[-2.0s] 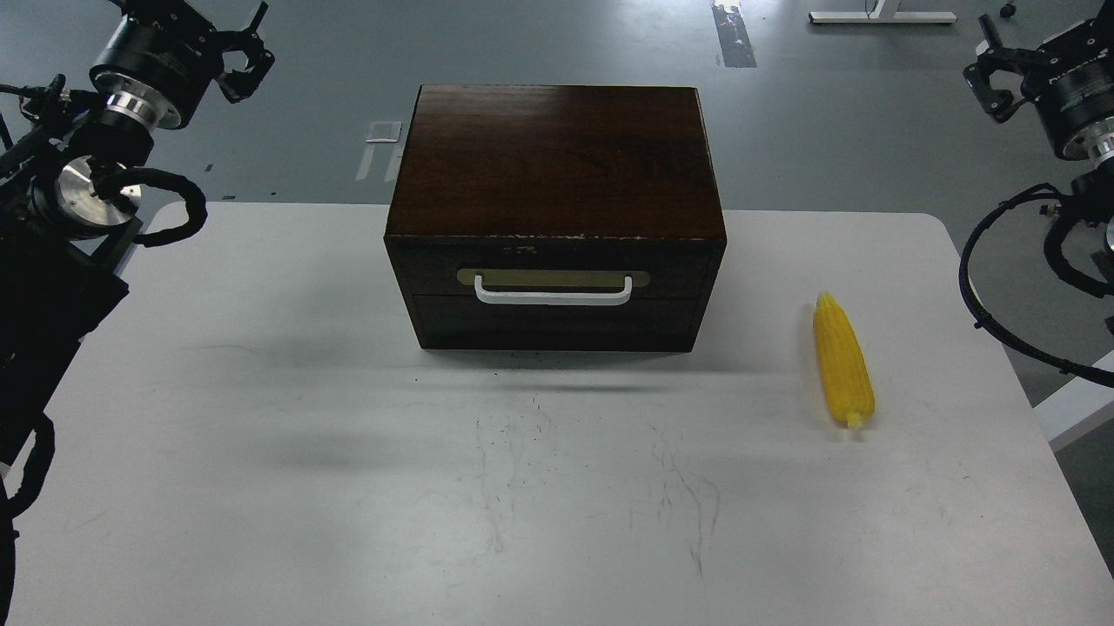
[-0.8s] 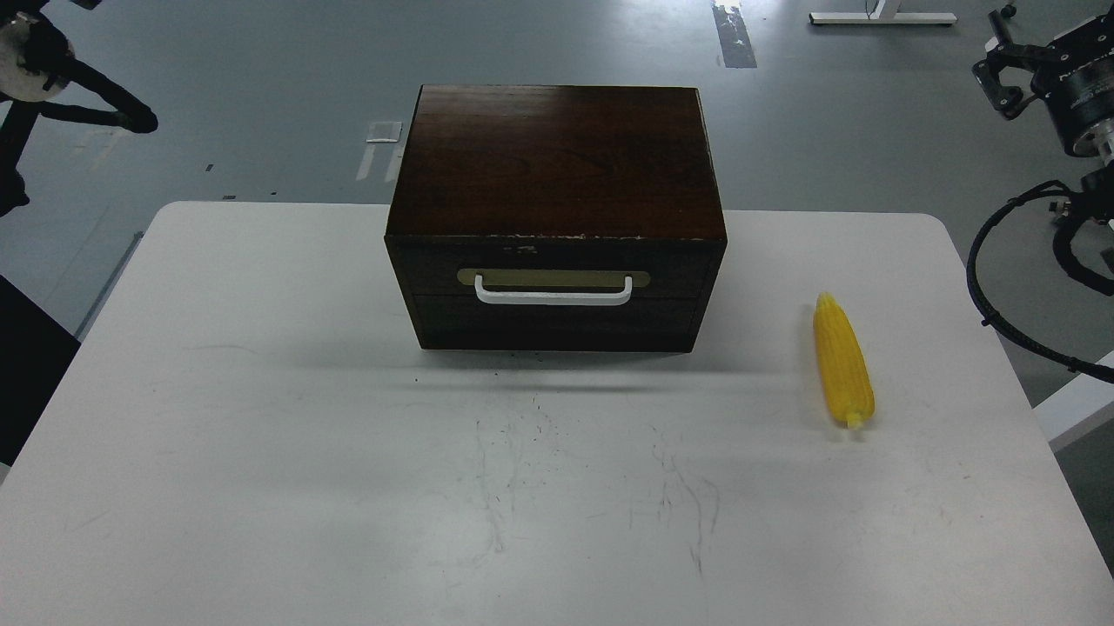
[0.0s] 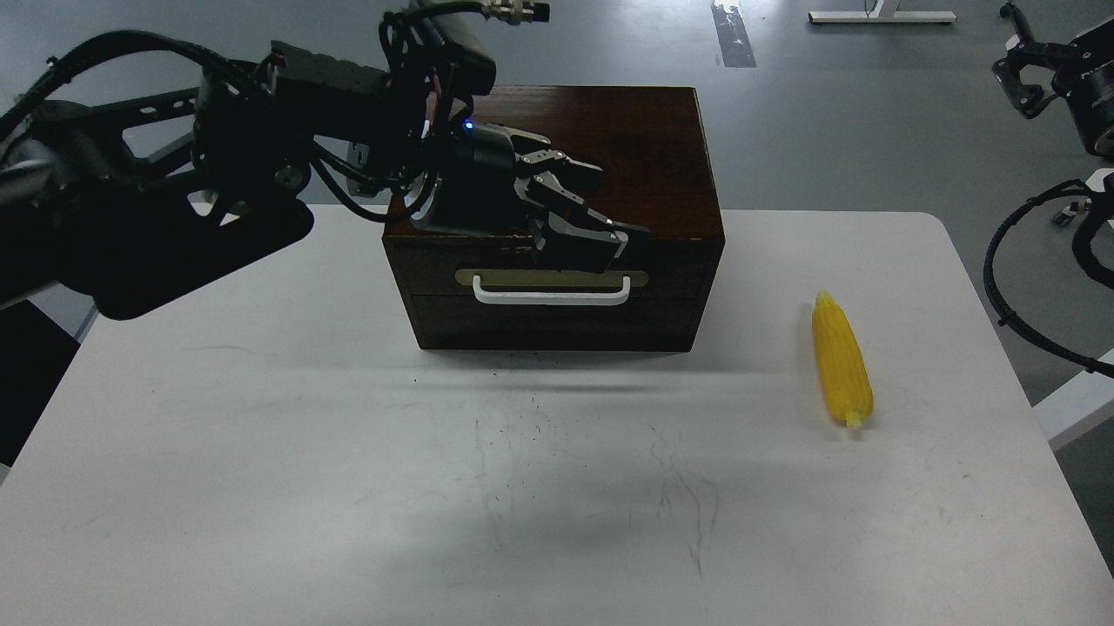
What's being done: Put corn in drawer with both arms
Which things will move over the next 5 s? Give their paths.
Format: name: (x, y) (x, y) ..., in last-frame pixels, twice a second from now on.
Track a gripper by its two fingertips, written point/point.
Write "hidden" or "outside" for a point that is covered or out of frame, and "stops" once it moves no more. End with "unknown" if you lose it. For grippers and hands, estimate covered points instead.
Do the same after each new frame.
dark wooden drawer with white handle: (554, 275) (554, 275) (554, 275) (554, 275) (554, 278) (554, 289) (554, 295) (554, 302) (554, 308) stops
robot's left gripper: (644, 257)/(605, 199) (580, 364)/(568, 295) (563, 348)/(553, 280) (545, 350)/(536, 292) (541, 353)/(536, 315) (558, 366)/(556, 335) (563, 379)/(561, 346) (563, 387)/(562, 353) (568, 398)/(568, 363) stops
robot's right gripper: outside/(1022, 11) outside/(1051, 17) outside/(1052, 23) outside/(1053, 22) outside/(1056, 17) outside/(1056, 20) outside/(1055, 19) outside/(1056, 17) outside/(1055, 18) stops

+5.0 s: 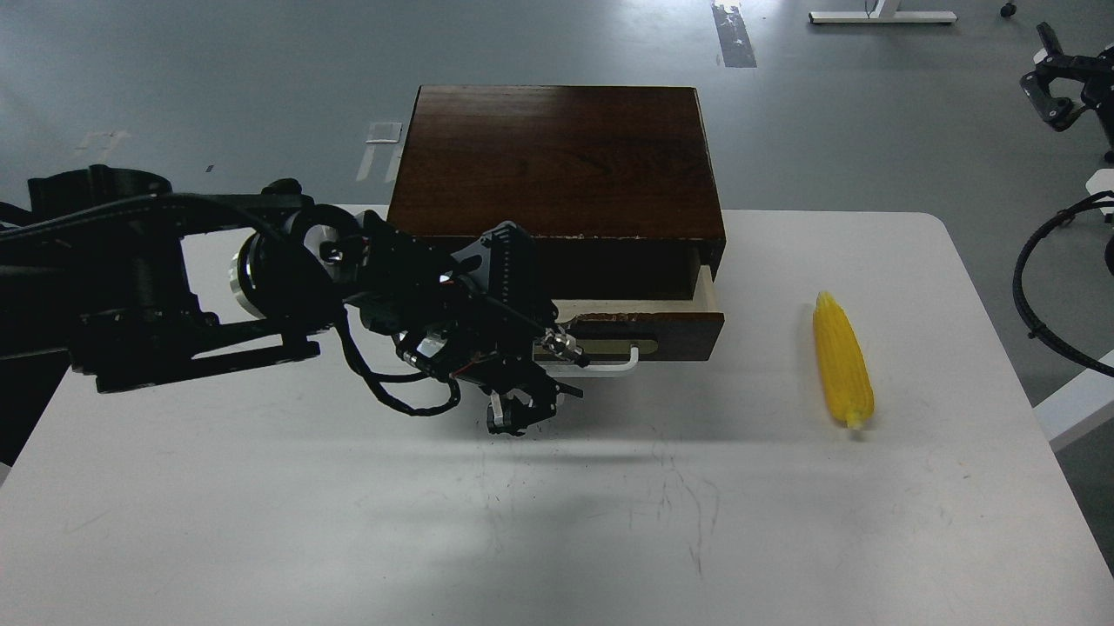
yellow corn cob: (842, 362) (842, 362) (842, 362) (842, 362) (842, 362) (837, 363) (830, 316) (736, 128) (545, 211) (565, 255) (559, 273)
robot's left gripper: (560, 399)/(561, 362) (663, 223)/(616, 184) outside outside/(306, 5) outside/(291, 8) outside/(290, 6) outside outside outside outside outside
robot's right gripper: outside/(1050, 25) outside/(1088, 35) (978, 99)/(996, 162) (883, 247)/(943, 267) (806, 311)/(852, 317) (813, 330)/(854, 334) (846, 272)/(852, 273) (691, 88)/(698, 85) (510, 199)/(513, 190) (533, 253)/(534, 244) (528, 278)/(532, 238)

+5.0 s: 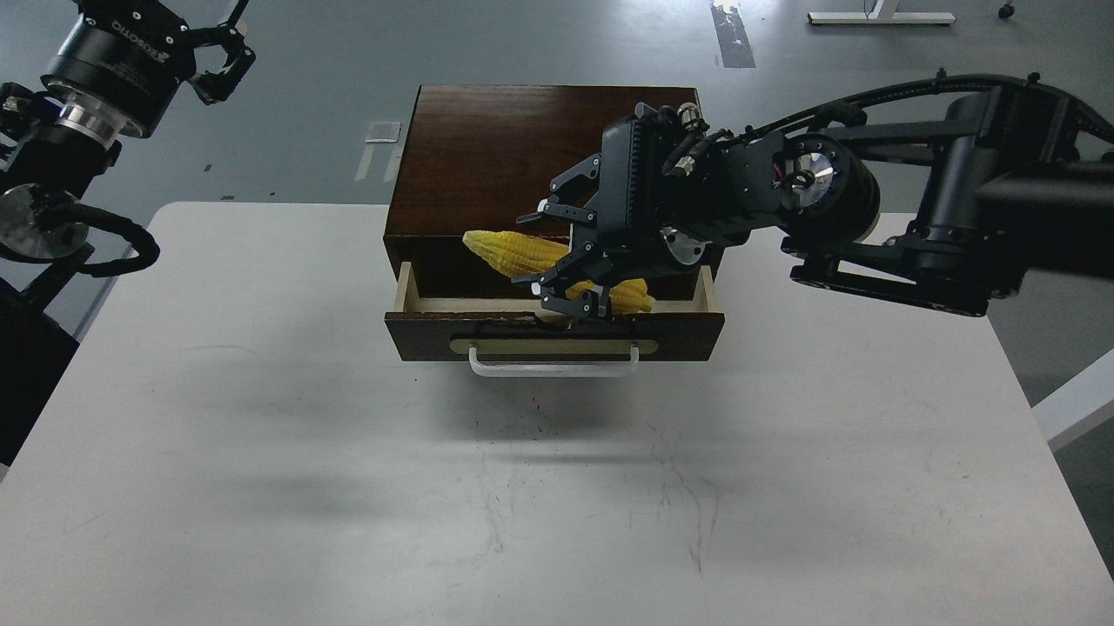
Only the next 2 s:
robot's left gripper: outside outside outside outside/(273, 21) (138, 10)/(228, 68)
robot's right gripper: (529, 277)/(532, 240) (500, 229)/(522, 167) outside outside outside/(944, 47)

